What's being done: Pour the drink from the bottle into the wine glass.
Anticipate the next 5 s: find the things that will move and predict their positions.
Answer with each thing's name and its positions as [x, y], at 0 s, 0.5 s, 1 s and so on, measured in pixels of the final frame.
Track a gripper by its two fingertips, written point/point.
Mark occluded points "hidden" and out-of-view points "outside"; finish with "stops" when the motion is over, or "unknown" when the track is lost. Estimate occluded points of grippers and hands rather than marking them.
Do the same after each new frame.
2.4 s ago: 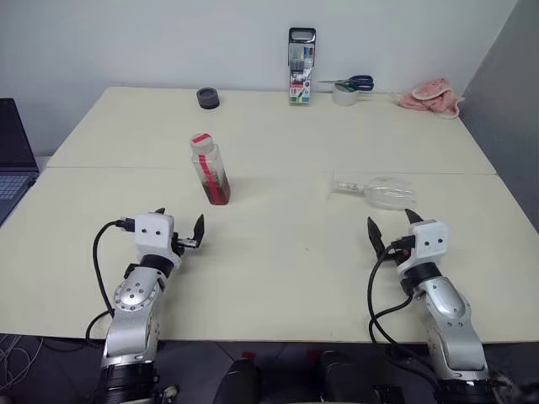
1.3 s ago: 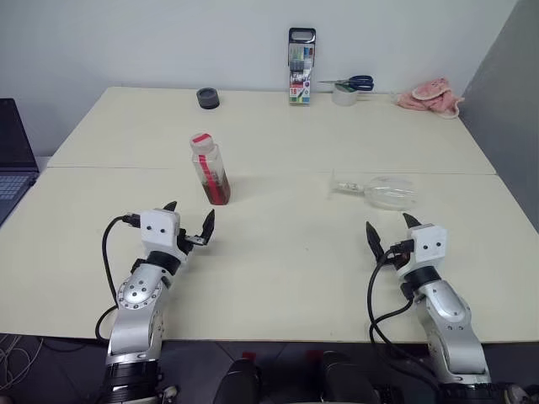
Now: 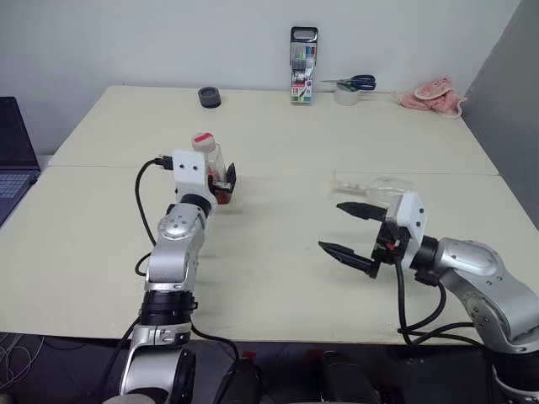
clear drink bottle with red stripe: [211, 173] [211, 173] [213, 172] [274, 195] [306, 210] [312, 217] [308, 217] [307, 207] [308, 205] [307, 205] [303, 208]
white bottle cap with red stripe: [201, 142] [201, 142] [205, 142] [272, 164] [308, 181] [316, 191] [312, 190] [310, 177] [311, 175] [310, 178] [307, 181]
left gripper: [194, 158]/[233, 162] [192, 153]/[231, 156] [197, 155]/[225, 157] [273, 176]/[288, 188] [308, 191]/[318, 211] [316, 200]/[325, 222] [312, 199]/[322, 221] [309, 189]/[318, 210] [311, 186]/[320, 207] [310, 187]/[319, 209] [307, 191]/[315, 213]
right gripper: [318, 242]/[336, 205] [315, 238]/[333, 200] [314, 234]/[332, 197] [326, 218]/[350, 182] [309, 201]/[337, 171] [299, 200]/[320, 176] [310, 206]/[324, 175] [308, 198]/[332, 168] [289, 176]/[319, 156] [288, 175]/[311, 159] [291, 191]/[306, 167]

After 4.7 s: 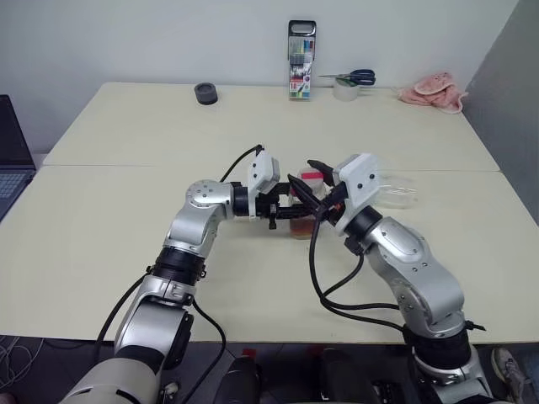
clear drink bottle with red stripe: [307, 205] [301, 210] [297, 198] [299, 197] [300, 199] [296, 207] [293, 199] [293, 204] stops
white bottle cap with red stripe: [310, 178] [305, 183] [300, 170] [302, 170] [303, 174] [298, 184] [295, 173] [295, 177] stops
left gripper: [310, 188]/[319, 210] [305, 193]/[312, 215] [298, 179]/[309, 199] [300, 179]/[311, 199] [301, 182]/[311, 203] [300, 192]/[307, 213] [297, 182]/[307, 201] [297, 187]/[306, 206] stops
right gripper: [288, 174]/[307, 161] [292, 202]/[305, 171] [291, 180]/[320, 159] [288, 178]/[314, 160] [287, 177]/[306, 163] [285, 200]/[298, 174] [285, 202]/[307, 164] [280, 181]/[307, 147] [278, 186]/[305, 151] [279, 192]/[305, 157] [288, 187]/[315, 155]

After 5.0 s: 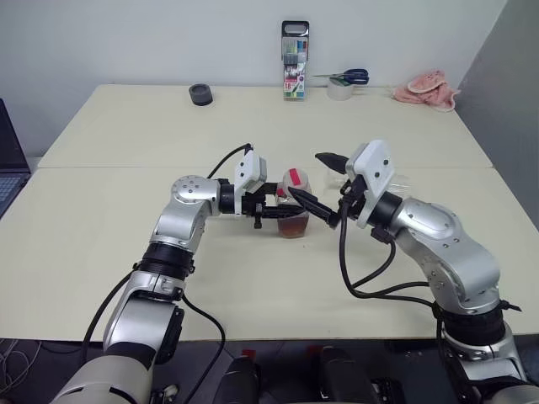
white bottle cap with red stripe: [295, 179] [291, 181] [291, 181] [291, 182] [291, 183] [290, 183] [290, 183] [293, 183] [294, 186] [295, 184] [320, 187]
right gripper: [288, 187]/[315, 155] [286, 204]/[310, 166] [272, 187]/[298, 150] [279, 188]/[305, 154] [281, 191]/[307, 157] [280, 194]/[305, 159] [278, 204]/[301, 164] [282, 200]/[306, 162] [277, 196]/[300, 164] [283, 192]/[296, 171] [307, 193]/[322, 174]

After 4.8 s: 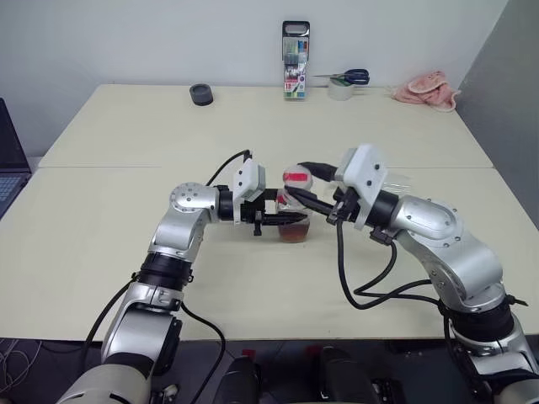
clear drink bottle with red stripe: [294, 211] [285, 207] [243, 183] [175, 166] [162, 167] [159, 167] [159, 167] [159, 167] [148, 171] stops
white bottle cap with red stripe: [297, 178] [354, 199] [375, 249] [375, 250] [375, 250] [375, 250] hidden hidden [365, 247] stops
clear wine glass: [371, 188] [371, 188] [371, 188] [371, 188] [371, 188] [371, 188] [371, 188] [371, 188] [363, 185] [359, 184] [346, 176]
left gripper: [297, 194]/[307, 216] [286, 190]/[297, 210] [240, 167]/[257, 179] [162, 153]/[186, 157] [145, 156]/[178, 160] [141, 167]/[180, 172] [147, 206]/[184, 210] [220, 204]/[241, 230] [235, 202]/[250, 234] [238, 199]/[251, 233] [240, 202]/[254, 235]
right gripper: [285, 186]/[298, 163] [341, 203]/[358, 189] [350, 258]/[378, 240] [314, 231]/[333, 197] [277, 215]/[296, 182] [264, 213]/[283, 179] [280, 240]/[299, 208] [325, 200]/[329, 188] [339, 184]/[342, 175] [336, 178]/[338, 167] [327, 177]/[331, 171]

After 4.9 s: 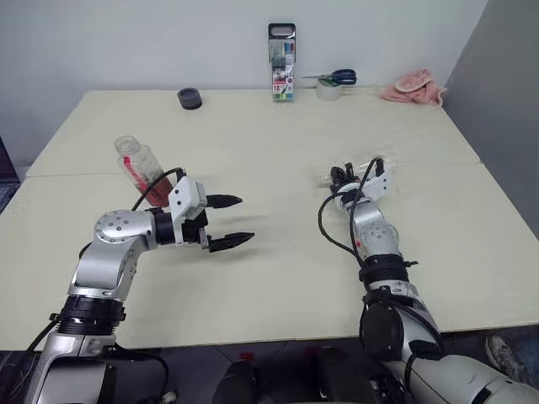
clear drink bottle with red stripe: [144, 173] [147, 172] [149, 171] [149, 171] [147, 171] [148, 171] [149, 171] [155, 169] stops
clear wine glass: [355, 176] [310, 178] [271, 179] [253, 179] [250, 178] [253, 178] [253, 179] [258, 179] stops
left gripper: [243, 200]/[255, 234] [232, 211]/[249, 240] [208, 206]/[231, 232] [191, 184]/[219, 212] [184, 157]/[215, 188] [191, 159]/[222, 190] [172, 191]/[206, 210] [145, 201]/[182, 212] [137, 189]/[174, 199] [135, 179]/[171, 187] [139, 173]/[175, 184]
right gripper: [334, 174]/[336, 167] [296, 189]/[311, 184] [262, 193]/[275, 187] [245, 197]/[263, 186] [239, 202]/[267, 182] [250, 211]/[275, 187] [271, 235]/[287, 204] [271, 251]/[284, 211] [266, 250]/[279, 206] [264, 243]/[278, 199] [262, 238]/[276, 192]

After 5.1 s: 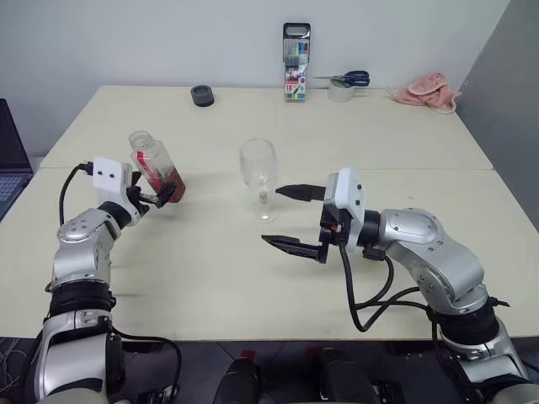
clear drink bottle with red stripe: [158, 167] [157, 167] [199, 146] [215, 123] [215, 116] [215, 113] [216, 105] [221, 104] [221, 100] stops
left gripper: [141, 172]/[176, 183] [140, 167]/[168, 172] [188, 144]/[212, 152] [212, 126]/[223, 112] [213, 124]/[219, 103] [212, 122]/[218, 101] [214, 115]/[221, 93] [218, 113]/[226, 90] [218, 111]/[226, 88] stops
right gripper: [261, 237]/[275, 191] [255, 224]/[272, 178] [272, 205]/[295, 164] [278, 193]/[303, 156] [284, 191]/[310, 157] [285, 192]/[310, 160] [284, 193]/[309, 159] [284, 197]/[309, 163] [285, 195]/[311, 160] [295, 202]/[320, 168] [295, 203]/[319, 169]

